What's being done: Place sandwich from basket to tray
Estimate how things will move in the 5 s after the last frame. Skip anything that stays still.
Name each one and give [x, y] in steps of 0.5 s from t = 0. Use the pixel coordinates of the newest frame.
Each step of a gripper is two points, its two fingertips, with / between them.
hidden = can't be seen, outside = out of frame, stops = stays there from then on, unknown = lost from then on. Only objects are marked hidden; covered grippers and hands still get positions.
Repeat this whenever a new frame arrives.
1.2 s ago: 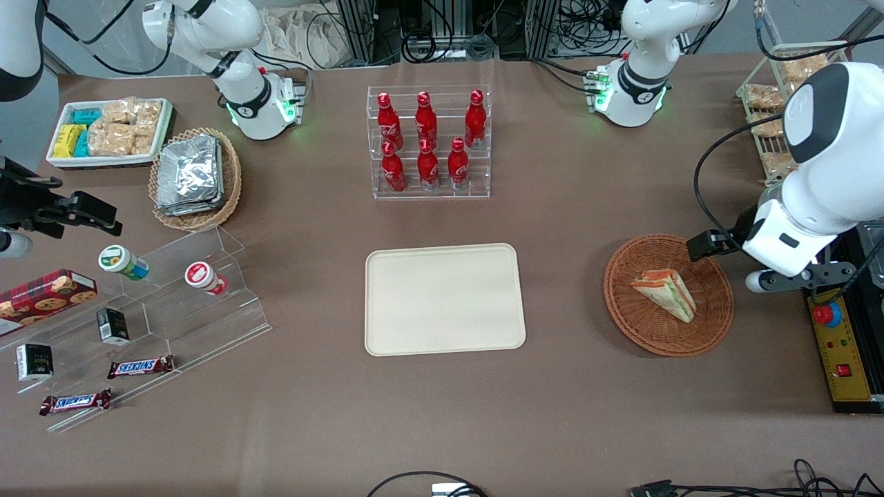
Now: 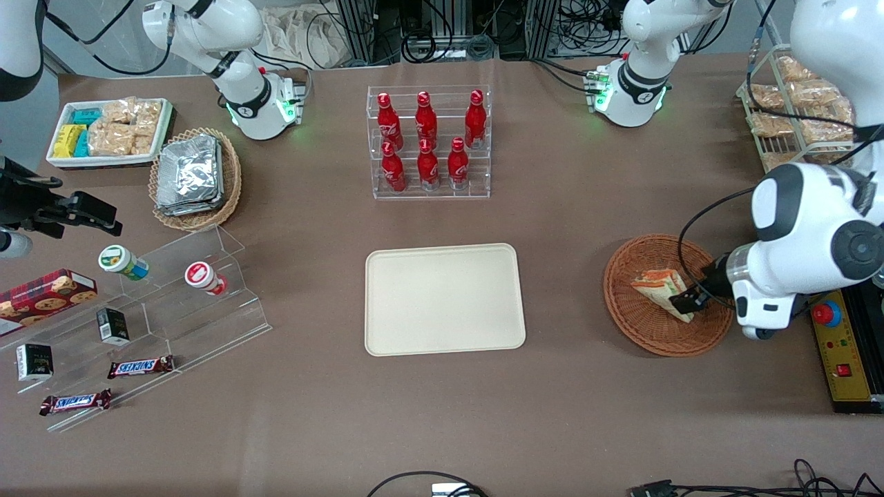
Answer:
wrapped triangular sandwich: [666, 293] [666, 293] [673, 294] [681, 295] [646, 290] [580, 282] hidden hidden [492, 289] stops
right gripper: [678, 304]/[693, 290] [668, 305]/[682, 287] [676, 304]/[689, 288] [684, 302]/[696, 289] [644, 294]/[659, 287] [560, 283]/[578, 284] [520, 287]/[538, 287] [486, 290]/[503, 290] [486, 289]/[506, 291] [548, 275]/[571, 277] [634, 255]/[661, 258]

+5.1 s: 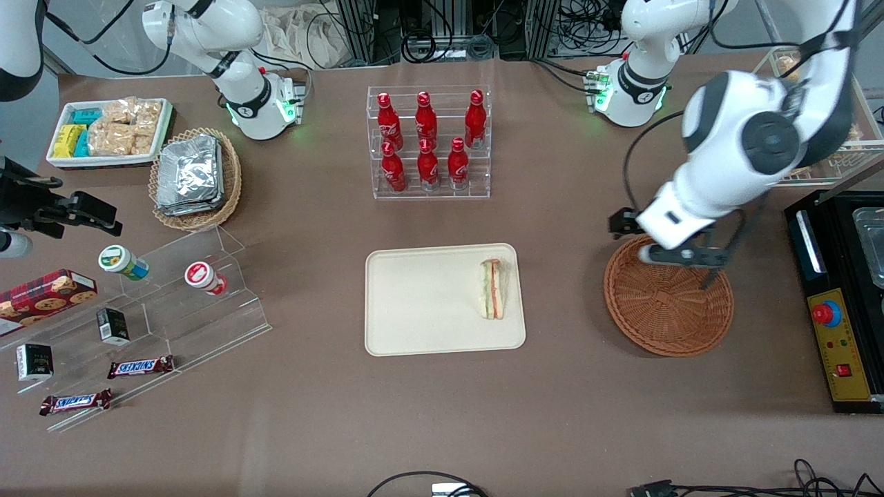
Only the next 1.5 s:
right gripper: [646, 253]/[674, 255] [688, 253]/[714, 255] [729, 253]/[754, 255] [764, 253]/[789, 255]

